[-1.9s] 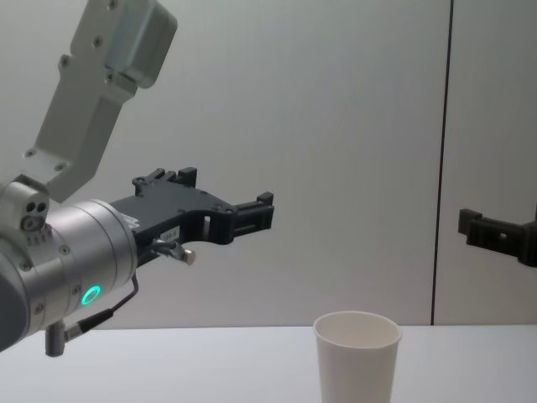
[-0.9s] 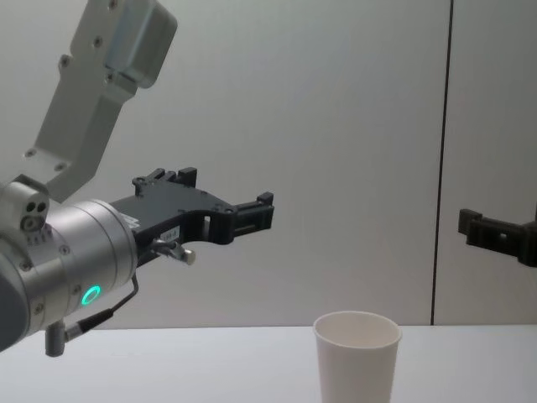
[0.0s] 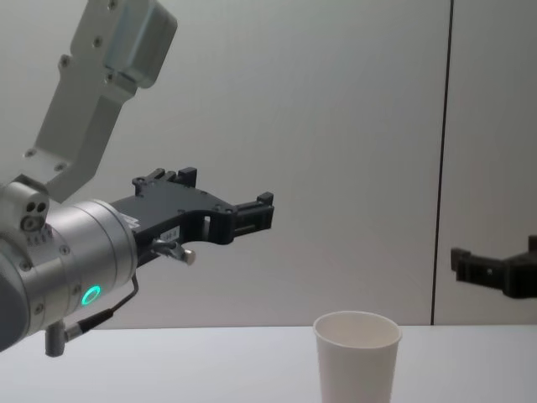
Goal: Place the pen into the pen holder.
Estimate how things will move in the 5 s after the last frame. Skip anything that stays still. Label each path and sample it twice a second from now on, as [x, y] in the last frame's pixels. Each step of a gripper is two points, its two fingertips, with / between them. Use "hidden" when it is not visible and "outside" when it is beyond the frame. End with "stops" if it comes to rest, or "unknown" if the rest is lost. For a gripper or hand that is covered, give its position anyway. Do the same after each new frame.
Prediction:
black marker with red ends: hidden hidden hidden hidden hidden hidden hidden hidden hidden [482, 309] [458, 284]
right gripper: [456, 259]/[534, 245] [455, 305]/[530, 289] [454, 352]/[527, 332] outside outside outside outside outside outside [451, 278]/[467, 271] [429, 253]/[445, 246]

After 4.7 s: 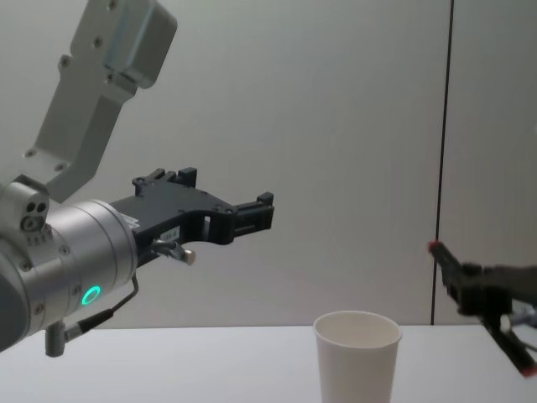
black marker with red ends: [482, 309] [442, 267] [402, 224] [362, 182] [347, 215] [342, 237] [344, 249] [336, 328] [357, 345] [350, 344] [346, 345]
right gripper: [451, 278]/[467, 271] [414, 237]/[430, 230] [376, 196]/[394, 189] [339, 154]/[357, 148] [324, 188]/[341, 181] [320, 210]/[337, 203] [321, 222]/[339, 214] [309, 231]/[354, 215] [305, 230]/[370, 209] [331, 205]/[400, 189] [383, 189]/[459, 178]

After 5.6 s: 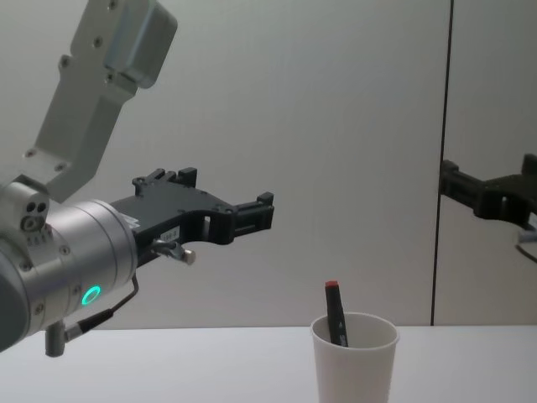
left gripper: [190, 175]/[267, 200] [190, 175]/[267, 200] [188, 184]/[265, 207] [173, 231]/[252, 243] [164, 301]/[245, 305] [166, 361]/[249, 363] outside outside outside outside outside
right gripper: [446, 170]/[529, 164] [464, 175]/[535, 170] [468, 176]/[535, 172] stops

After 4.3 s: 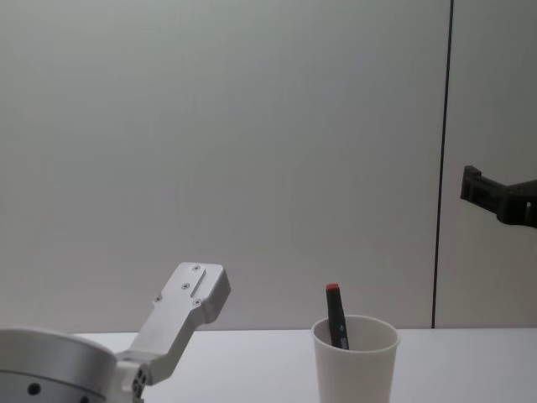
black and clear ballpoint pen: hidden hidden hidden [229, 400] [202, 339] [183, 277] [195, 200] [221, 152] [240, 137] [251, 153] [271, 170]
left gripper: outside outside outside outside outside [183, 274]/[195, 278] [183, 197]/[200, 202] [205, 153]/[223, 159] [221, 144]/[239, 151] [231, 162]/[248, 169] [250, 179]/[266, 189]

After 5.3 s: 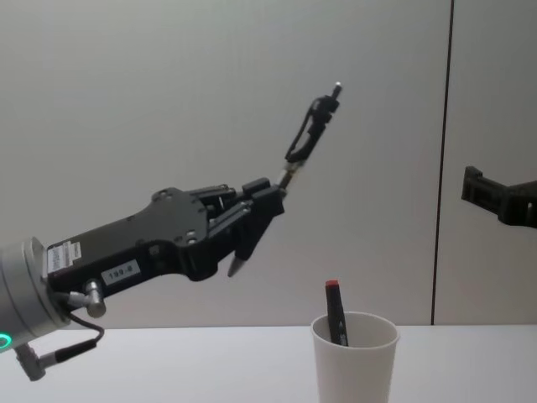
black and clear ballpoint pen: [284, 179] [295, 184] [305, 189] stops
left gripper: [263, 189]/[279, 200] [273, 194]/[287, 206] [283, 200]/[296, 211] stops
right gripper: [470, 176]/[535, 172] [457, 176]/[530, 170] [445, 176]/[523, 168] [427, 179]/[498, 165] [409, 183]/[468, 163] [401, 182]/[449, 159] [404, 169]/[442, 150] [379, 151]/[418, 140] [343, 151]/[379, 142] [315, 154]/[343, 147] [303, 151]/[321, 146]

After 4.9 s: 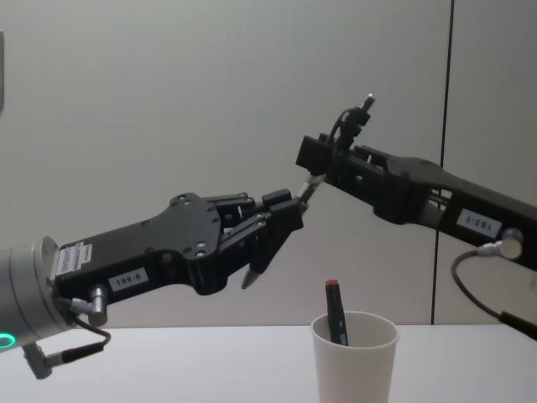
black and clear ballpoint pen: [307, 190] [305, 188] [317, 189] [317, 185] [330, 177] [363, 168] [394, 170] [379, 203] [366, 251] [355, 321] [349, 364]
left gripper: [285, 201]/[299, 213] [284, 201]/[298, 213] [287, 196]/[304, 217] [282, 189]/[315, 230] [278, 186]/[317, 235] stops
right gripper: [305, 152]/[323, 147] [299, 147]/[311, 144] [296, 144]/[310, 141] [296, 139]/[310, 136] [310, 133]/[324, 129] [343, 129]/[359, 124] [374, 136]/[390, 131] [361, 167]/[378, 163] [342, 192]/[370, 185] [317, 207]/[366, 192] [301, 216]/[364, 196]

